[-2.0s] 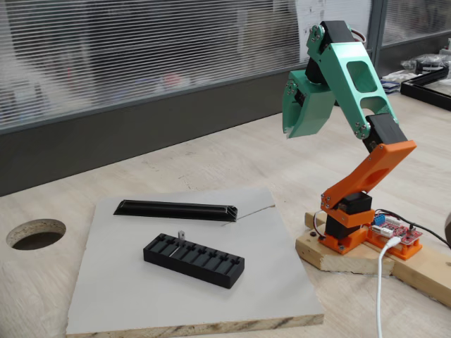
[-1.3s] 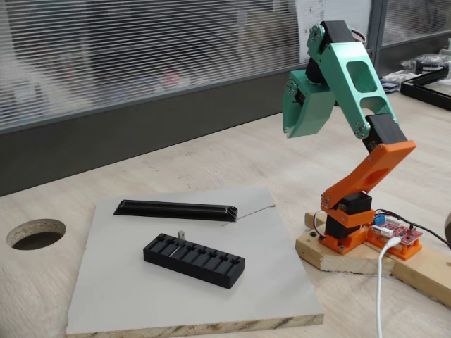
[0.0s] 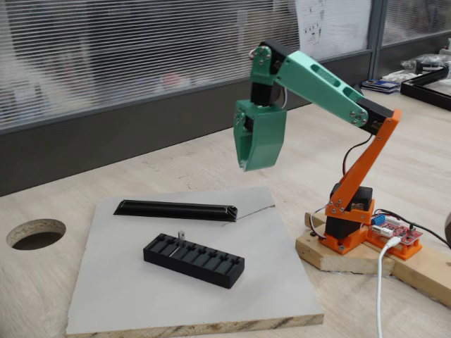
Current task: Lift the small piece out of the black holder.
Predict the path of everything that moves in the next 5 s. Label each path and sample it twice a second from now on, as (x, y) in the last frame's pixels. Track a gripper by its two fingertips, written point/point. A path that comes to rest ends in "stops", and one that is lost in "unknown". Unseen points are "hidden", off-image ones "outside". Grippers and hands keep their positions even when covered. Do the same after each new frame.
gripper: (272, 176)/(272, 176) (219, 186)/(219, 185) (211, 207)/(210, 206) (181, 197)/(180, 197) (193, 220)/(182, 211) (201, 240)/(190, 234) (202, 236)/(192, 229) (202, 236)/(192, 229) (203, 247)/(193, 240) (202, 247)/(192, 239) (197, 246)/(187, 239)

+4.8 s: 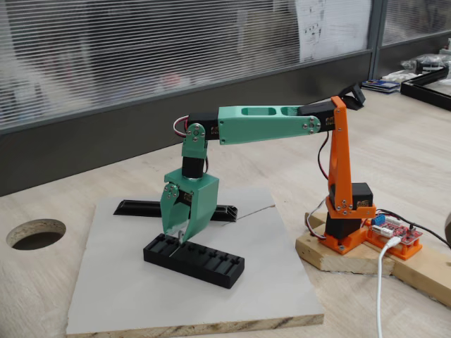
small grey piece: (179, 243) (179, 243) (179, 243) (179, 243) (179, 243) (179, 243) (179, 243) (180, 243) (178, 236) (174, 214) (172, 184)
gripper: (197, 247)/(187, 239) (197, 245)/(187, 237) (197, 244)/(187, 236) (200, 251)/(189, 244) (197, 249)/(187, 242) (197, 246)/(186, 239) (197, 246)/(186, 239) (196, 244)/(196, 244) (195, 241)/(194, 240) (188, 217)/(187, 217) (185, 188)/(185, 187)

